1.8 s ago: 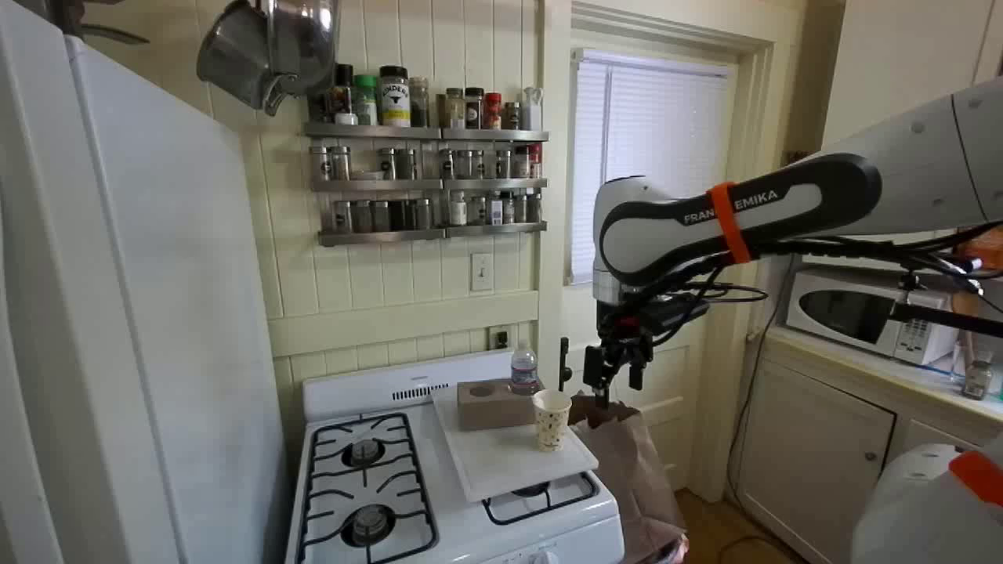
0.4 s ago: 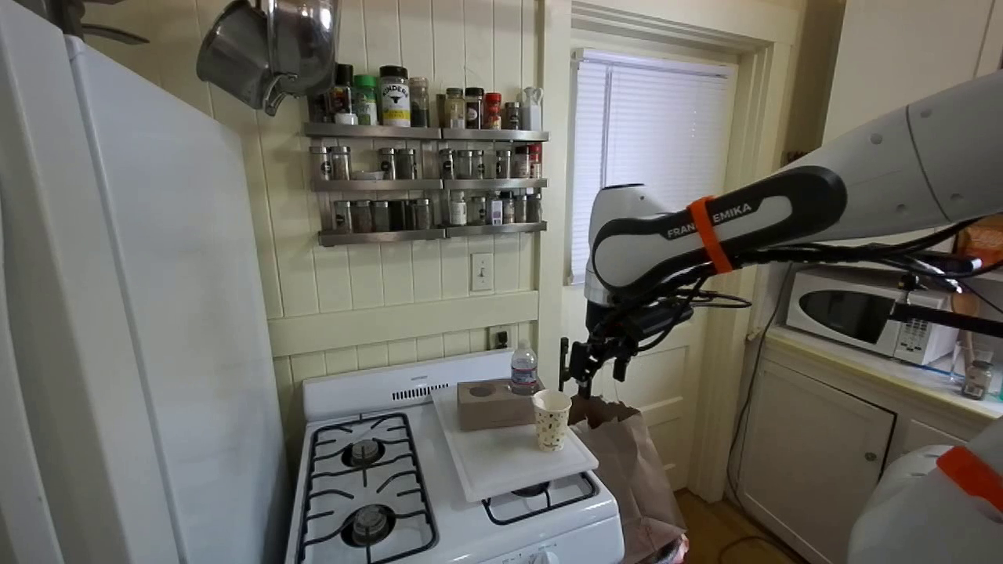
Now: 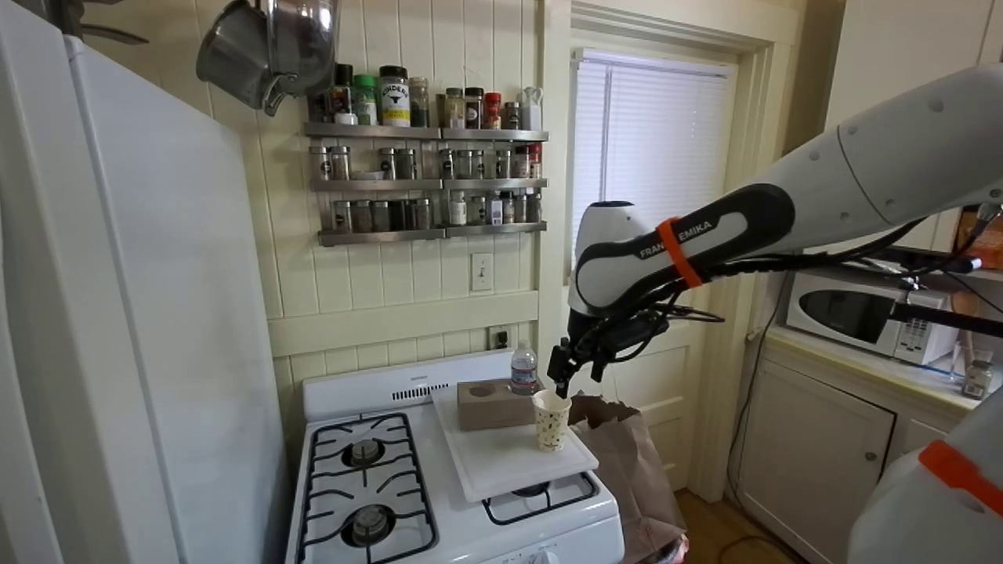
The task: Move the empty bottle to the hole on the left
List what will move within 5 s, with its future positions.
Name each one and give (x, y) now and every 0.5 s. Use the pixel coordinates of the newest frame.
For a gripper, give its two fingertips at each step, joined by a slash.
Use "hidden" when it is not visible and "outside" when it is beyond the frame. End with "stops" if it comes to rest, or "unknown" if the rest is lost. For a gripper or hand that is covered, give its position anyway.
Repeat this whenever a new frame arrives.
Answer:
clear plastic bottle: (523, 378) (523, 378) (523, 378) (523, 378) (523, 378) (523, 378) (522, 376) (515, 365) stops
brown cardboard box with holes: (500, 403) (500, 403) (500, 403) (500, 403) (500, 403) (500, 403) (499, 402) (494, 393) stops
gripper: (595, 380)/(563, 396) (588, 366)/(554, 378) (559, 354)/(523, 360) (546, 338)/(512, 342) (534, 341)/(515, 343) (534, 344)/(519, 346) (532, 344)/(520, 346) (524, 332)/(512, 334) (517, 325)/(506, 326) (518, 321)/(507, 323) (521, 329)/(510, 331)

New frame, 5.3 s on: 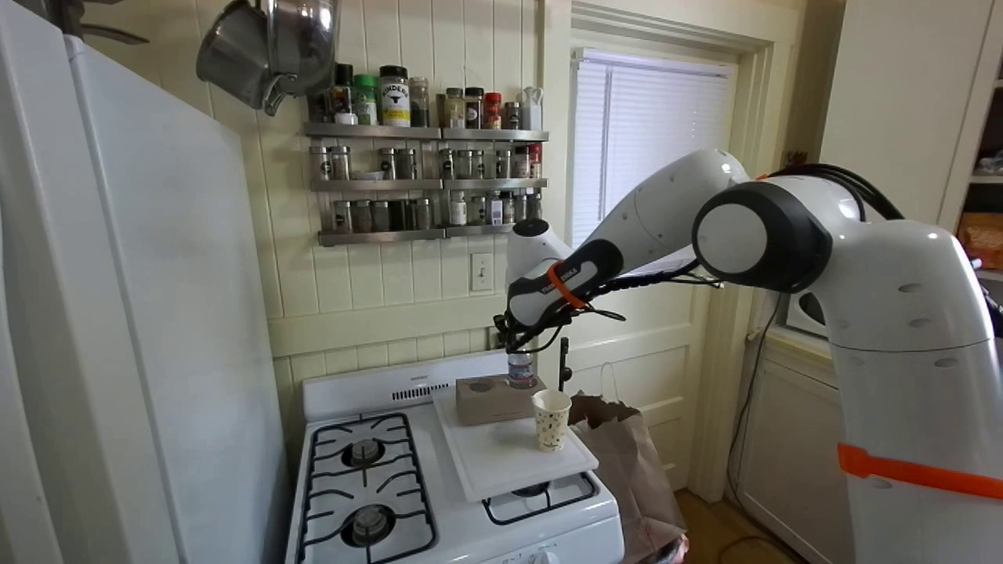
clear plastic bottle: (520, 373) (522, 371) (522, 373) (522, 373) (522, 373) (522, 373) (522, 373) (522, 373) (517, 370) (511, 354) (505, 334)
brown cardboard box with holes: (500, 398) (500, 398) (500, 398) (500, 398) (500, 398) (500, 398) (500, 398) (499, 398) (495, 397) (487, 384) (481, 367)
gripper: (525, 340)/(514, 342) (529, 340)/(512, 343) (538, 339)/(505, 345) (545, 357)/(513, 362) (553, 362)/(521, 368) (551, 373)/(519, 380) (540, 374)/(509, 381) (530, 376)/(508, 381) (522, 376)/(509, 380) (513, 358)/(499, 360) (504, 341)/(491, 342)

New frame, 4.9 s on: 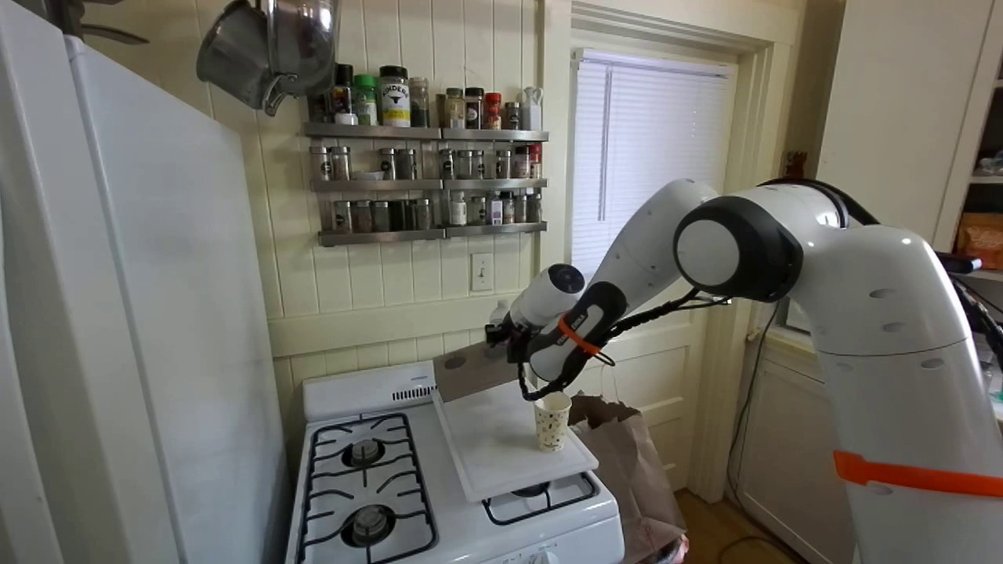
brown cardboard box with holes: (478, 368) (488, 365) (497, 363) (504, 361) (504, 364) (502, 366) (496, 364) (500, 381) (494, 389) stops
gripper: (504, 344)/(491, 345) (515, 324)/(501, 325) (522, 323)/(509, 329) (521, 330)/(510, 338) (515, 337)/(505, 347) (515, 334)/(502, 341) (514, 318)/(500, 322) (525, 339)/(512, 343) (515, 342)/(501, 345) (512, 335)/(498, 336) (493, 350)/(479, 350)

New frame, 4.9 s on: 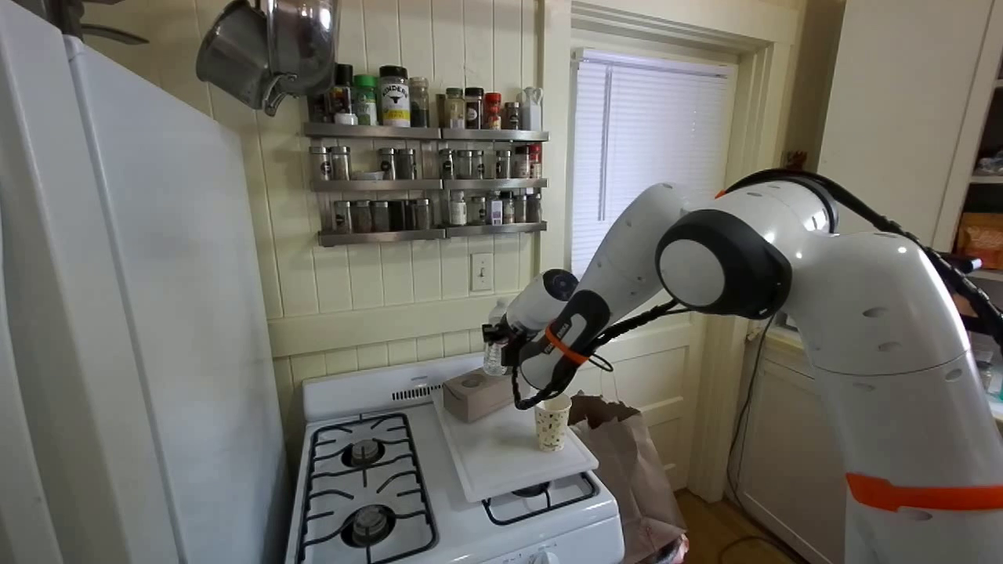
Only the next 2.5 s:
clear plastic bottle: (497, 337) (487, 342) (478, 347) (475, 351) (473, 359) (470, 373)
gripper: (503, 343)/(489, 344) (479, 356)/(465, 357) (483, 351)/(469, 351) (481, 358)/(467, 358) (486, 356)/(463, 358) (487, 345)/(456, 347)

